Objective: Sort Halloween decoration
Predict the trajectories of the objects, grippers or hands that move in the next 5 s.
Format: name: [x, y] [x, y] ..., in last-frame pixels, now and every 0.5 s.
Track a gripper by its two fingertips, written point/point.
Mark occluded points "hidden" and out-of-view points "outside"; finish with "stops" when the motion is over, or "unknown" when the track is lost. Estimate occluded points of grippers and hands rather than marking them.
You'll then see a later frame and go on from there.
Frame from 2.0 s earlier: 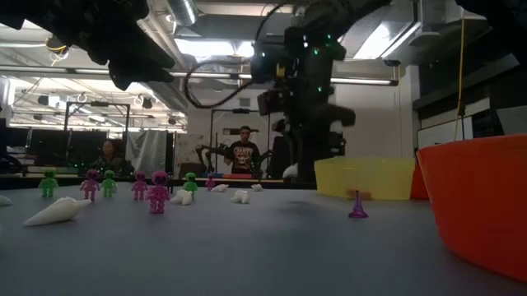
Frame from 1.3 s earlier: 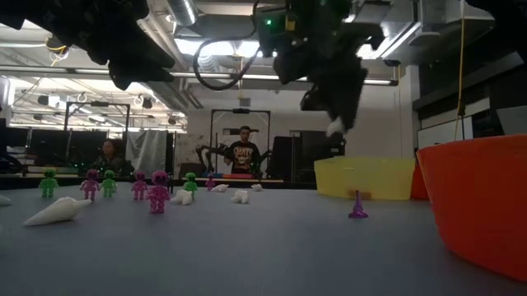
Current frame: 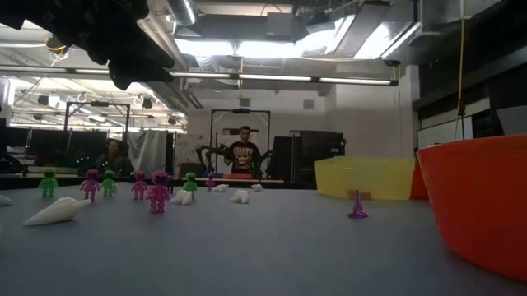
robot's left gripper: [177, 79]/[175, 65] [177, 79]/[175, 65] [177, 79]/[175, 65] [177, 79]/[175, 65] [176, 108]/[174, 98] [172, 139]/[170, 134] [162, 154]/[158, 153] [154, 178]/[150, 181] [152, 181]/[147, 184] [148, 183]/[142, 187] [146, 185]/[142, 187]
robot's right gripper: outside outside outside outside outside outside/[504, 15] outside outside stops

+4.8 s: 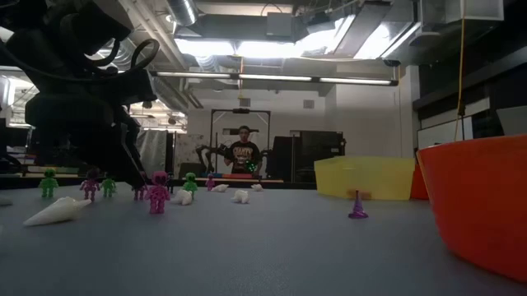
pink skeleton figurine: [140, 187] [140, 187] [140, 187] [188, 139] [233, 106] [274, 94] [315, 82] [324, 95] [333, 107] [342, 119] hidden
robot's left gripper: [148, 184]/[143, 186] [145, 185]/[143, 186] [144, 185]/[144, 186] [177, 151]/[177, 151] [246, 70]/[246, 69] [284, 29]/[285, 27] [313, 76]/[315, 75] [347, 102]/[349, 101] [347, 112]/[349, 111] [341, 116]/[343, 115] [338, 118]/[345, 115]
robot's right gripper: outside outside outside [446, 45]/[426, 49] [435, 116]/[412, 120] [416, 94]/[393, 102] [411, 84]/[388, 92] stops

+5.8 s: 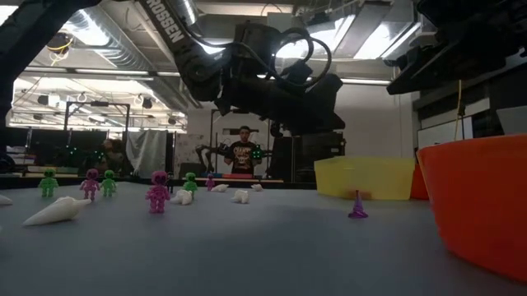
green skeleton figurine: [190, 186] [190, 186] [190, 186] [190, 186] [190, 186] [190, 186] [199, 189] [211, 192] [211, 192] [211, 193] [216, 189]
robot's left gripper: [335, 128]/[344, 125] [340, 112]/[349, 107] [321, 72]/[329, 66] [267, 85]/[274, 79] [199, 133]/[206, 132] [177, 173]/[182, 175] [181, 189]/[187, 190] [194, 184]/[199, 184] [215, 187]/[221, 188] [213, 195]/[217, 195] [215, 195]/[215, 195]

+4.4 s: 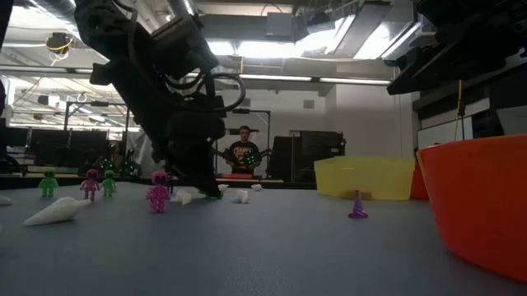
green skeleton figurine: [211, 192] [212, 193] [234, 172] [283, 115] [308, 76] [317, 59] [320, 54] stops
robot's left gripper: [212, 195]/[218, 195] [214, 195]/[215, 195] [232, 181]/[233, 181] [290, 118]/[291, 117] [315, 71]/[316, 69] [323, 57]/[324, 54] [324, 55]/[325, 53] [325, 53]/[325, 50] stops
robot's right gripper: [411, 84]/[389, 93] [411, 84]/[389, 93] [411, 84]/[389, 93] [408, 78]/[386, 88] [381, 34]/[363, 41] [353, 41]/[338, 31] [337, 53]/[327, 39] [333, 53]/[326, 44] [333, 53]/[326, 45] [329, 43]/[323, 35] [330, 56]/[324, 49]

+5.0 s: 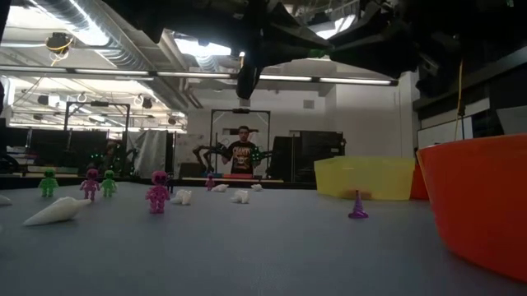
green skeleton figurine: [319, 52] [319, 53] [319, 57] [349, 113] [422, 123] [480, 136] [493, 137] hidden hidden hidden hidden
robot's left gripper: [325, 51]/[326, 49] [325, 51]/[326, 49] [322, 59]/[329, 39] [320, 65]/[328, 44] [320, 66]/[327, 45] [320, 66]/[327, 45] [320, 66]/[327, 45] [320, 66]/[327, 45] [320, 66]/[327, 45] [321, 55]/[327, 33] [293, 15]/outside
robot's right gripper: [330, 56]/[324, 49] [328, 53]/[326, 51] [328, 60]/[327, 58] [358, 112]/[356, 110] [435, 120]/[431, 119] [496, 139]/[490, 139] [500, 140]/[494, 139] [520, 142]/[481, 138] [519, 142]/[474, 136] [481, 112]/[447, 109] [407, 42]/[392, 54]

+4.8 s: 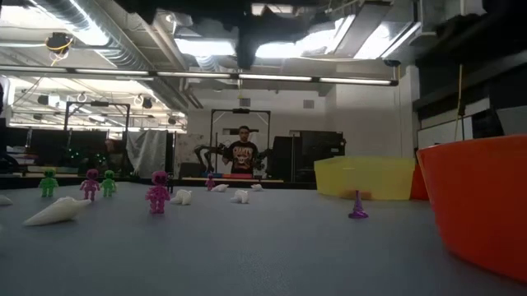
white ghost figurine: [240, 197] [240, 197] [240, 197] [240, 197] [240, 197] hidden hidden hidden hidden [245, 170] [343, 99]
robot's left gripper: [315, 25]/[318, 1] [255, 9]/outside [216, 10]/outside [210, 20]/[209, 2] stops
robot's right gripper: [440, 59]/[416, 66] [359, 44]/[351, 60] [284, 81]/[289, 92] [236, 140]/[248, 140] [231, 177]/[246, 178] [230, 195]/[244, 195] [231, 204]/[242, 203] [231, 202]/[236, 202] [232, 202]/[235, 201] [243, 173]/[246, 174] [374, 89]/[368, 101]

